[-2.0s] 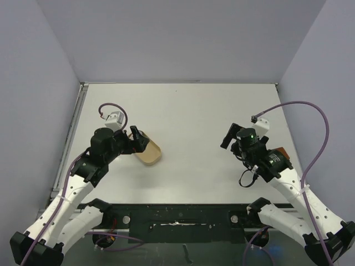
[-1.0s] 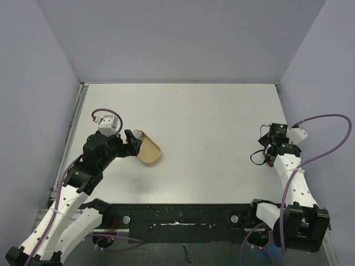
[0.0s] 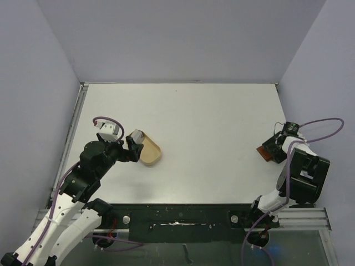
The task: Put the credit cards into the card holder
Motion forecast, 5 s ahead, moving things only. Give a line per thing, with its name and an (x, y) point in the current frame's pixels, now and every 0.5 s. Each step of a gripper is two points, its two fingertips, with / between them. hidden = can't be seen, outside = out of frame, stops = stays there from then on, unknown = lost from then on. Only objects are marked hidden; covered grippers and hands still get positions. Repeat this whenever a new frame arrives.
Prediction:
brown leather card holder: (268, 151) (234, 141) (206, 148) (206, 154) (203, 152) (200, 150) (193, 149) (186, 149) stops
robot's left gripper: (125, 141)/(143, 144) (124, 141)/(142, 144) (125, 141)/(142, 144) (126, 143)/(142, 145) (130, 142)/(144, 145) (145, 139)/(156, 146) (164, 141)/(171, 155) (170, 136)/(176, 152) (173, 139)/(176, 156) (173, 144)/(176, 160) (177, 151)/(177, 153)
robot's right gripper: (265, 150)/(271, 158) (231, 143)/(239, 147) (205, 151)/(212, 152) (203, 157)/(213, 159) (206, 157)/(209, 159) (205, 153)/(205, 153) (199, 148)/(199, 148) (193, 153)/(193, 153) (191, 153)/(191, 153) (191, 150)/(191, 150) (189, 150)/(189, 150)

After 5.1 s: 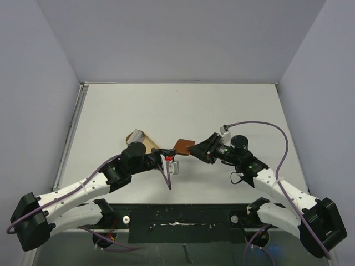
brown leather card holder: (184, 147) (188, 149) (190, 159) (190, 163) (187, 157) (184, 149) (183, 146) (183, 146) (183, 146) (183, 147) (186, 151)
robot's left gripper: (177, 152)/(177, 152) (180, 149)/(180, 149) (181, 160)/(181, 160) (183, 162)/(183, 164) (175, 149)/(180, 156) (180, 156)/(180, 157) (178, 155)/(178, 155) (180, 154)/(180, 154) (181, 153)/(181, 153) (181, 154)/(181, 154) (183, 159)/(183, 159)
robot's right gripper: (188, 149)/(189, 151) (198, 150)/(206, 149) (196, 158)/(204, 146) (191, 160)/(192, 159) (191, 149)/(191, 149) (189, 141)/(190, 140) (195, 138)/(201, 138) (188, 148)/(194, 149) (184, 148)/(190, 149) (186, 147)/(190, 147) (196, 147)/(196, 147)

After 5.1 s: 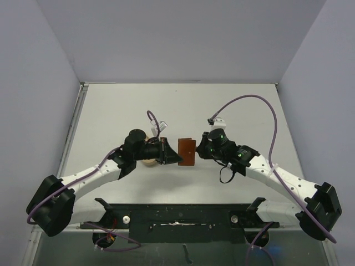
brown leather card holder: (187, 152) (195, 157) (204, 162) (197, 168) (202, 166) (204, 165) (204, 165) (202, 166) (200, 168) stops
robot's left gripper: (183, 159)/(183, 159) (188, 162)/(188, 162) (185, 161)/(190, 161) (184, 156)/(189, 156) (186, 161)/(192, 162) (186, 164)/(192, 165) (194, 164)/(194, 164) (192, 162)/(192, 162) (187, 165)/(188, 166) (192, 166)/(192, 166) (190, 166)/(193, 166)
robot's right gripper: (197, 149)/(197, 149) (208, 157)/(208, 157) (210, 160)/(210, 160) (208, 159)/(208, 159) (223, 162)/(223, 162) (223, 167)/(223, 167) (223, 169)/(223, 169) (216, 159)/(221, 162) (198, 159)/(202, 161) (200, 168)/(203, 169) (197, 166)/(200, 167)

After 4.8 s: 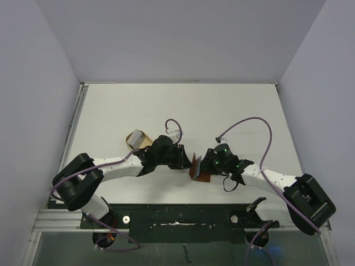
robot's right gripper: (199, 167)/(202, 168) (195, 165)/(198, 166) (195, 166)/(198, 167) (195, 169)/(198, 169) (198, 168)/(201, 168) (197, 169)/(200, 170) (197, 169)/(199, 170) (196, 164)/(202, 166) (191, 166)/(200, 169) (193, 167)/(201, 170) (195, 167)/(202, 170)

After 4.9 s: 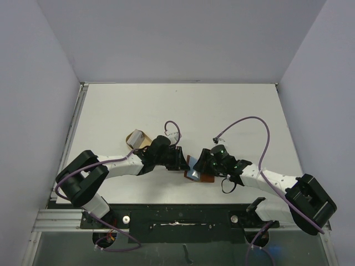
robot's right gripper: (195, 167)/(202, 170) (195, 168)/(203, 170) (191, 166)/(202, 169) (191, 167)/(201, 170) (203, 168)/(214, 171) (200, 156)/(208, 158) (189, 158)/(195, 159) (189, 162)/(195, 164) (189, 162)/(194, 163) (188, 163)/(196, 165) (191, 164)/(198, 166)

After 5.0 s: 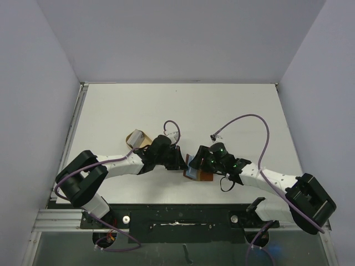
brown leather card holder: (198, 169) (198, 169) (198, 169) (198, 169) (197, 170) (196, 170) (195, 165) (195, 163) (194, 161) (193, 156) (193, 157)
robot's left gripper: (188, 168)/(188, 168) (187, 168)/(187, 168) (186, 168)/(188, 168) (187, 168)/(187, 168) (187, 168)/(189, 168) (187, 168)/(187, 168) (187, 161)/(187, 161) (186, 162)/(186, 162) (187, 163)/(187, 163) (185, 154)/(185, 154) (186, 158)/(186, 158)
robot's right gripper: (190, 164)/(198, 166) (190, 167)/(198, 169) (191, 167)/(198, 169) (191, 166)/(199, 169) (192, 167)/(200, 170) (196, 169)/(204, 172) (199, 158)/(208, 161) (191, 157)/(199, 159) (194, 164)/(203, 167) (201, 158)/(208, 160) (192, 150)/(199, 152)

